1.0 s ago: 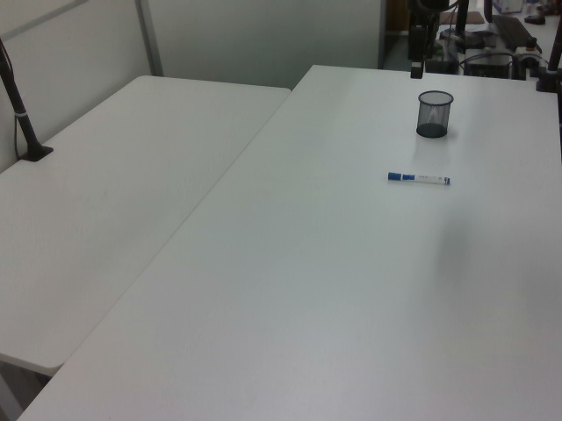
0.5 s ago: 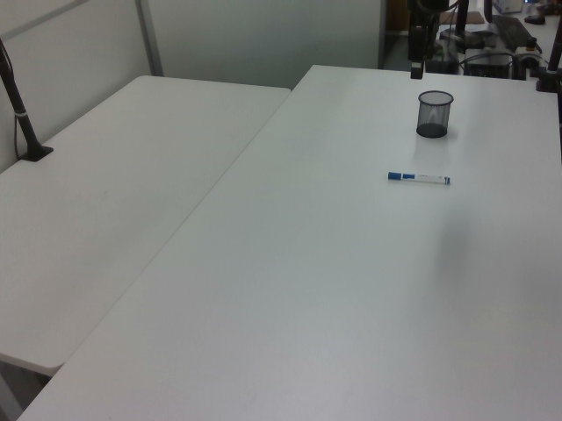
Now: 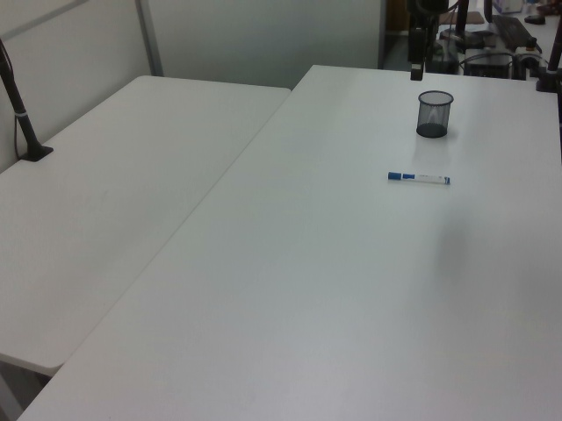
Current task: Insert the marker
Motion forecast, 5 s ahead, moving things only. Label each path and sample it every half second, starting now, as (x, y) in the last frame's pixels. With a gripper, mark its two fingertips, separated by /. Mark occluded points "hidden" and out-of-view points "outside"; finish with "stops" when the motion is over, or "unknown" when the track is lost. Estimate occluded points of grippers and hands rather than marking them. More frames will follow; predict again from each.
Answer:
blue and white marker: (419, 178) (419, 178) (419, 178) (419, 178) (419, 178) (419, 178) (408, 146) (407, 97) (417, 74) (422, 83) (429, 98)
gripper: (427, 61)/(418, 79) (420, 84)/(414, 103) (405, 126)/(398, 145) (402, 155)/(396, 171) (402, 168)/(398, 178) (406, 177)/(405, 182) (396, 161)/(395, 164) (393, 89)/(390, 92) (413, 57)/(410, 60) (416, 77)/(412, 79) (421, 70)/(407, 81)

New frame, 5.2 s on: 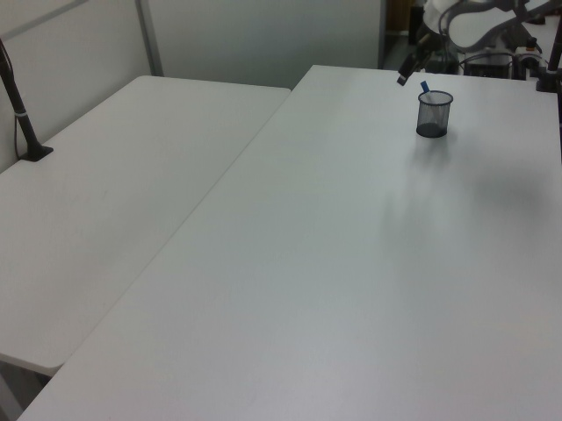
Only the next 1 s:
gripper: (416, 69)/(399, 85) (388, 82)/(376, 101) (404, 73)/(392, 93)

